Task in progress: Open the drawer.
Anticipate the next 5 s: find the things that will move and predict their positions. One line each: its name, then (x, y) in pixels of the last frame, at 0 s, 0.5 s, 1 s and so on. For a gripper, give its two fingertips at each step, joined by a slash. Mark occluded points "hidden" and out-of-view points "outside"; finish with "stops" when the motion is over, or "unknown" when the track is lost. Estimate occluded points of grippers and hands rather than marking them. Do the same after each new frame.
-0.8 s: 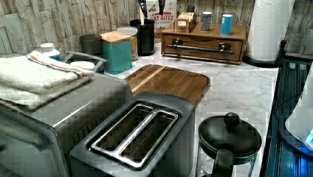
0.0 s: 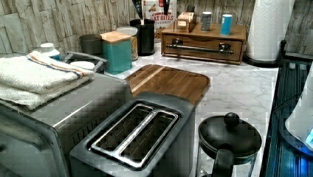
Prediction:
black robot gripper: (142, 19)/(166, 15) (160, 31)/(175, 26) (169, 41)/(179, 34) (183, 41)/(190, 33) (194, 38)/(201, 31) (195, 43)/(200, 35) (197, 55)/(202, 46) (198, 54)/(203, 45) (194, 50)/(199, 42) (190, 47)/(195, 40) (188, 48)/(193, 41)

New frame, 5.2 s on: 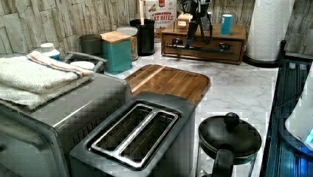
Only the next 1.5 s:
black robot gripper: (187, 48)/(193, 42) (188, 54)/(193, 45) (190, 60)/(195, 50) (192, 61)/(195, 54)

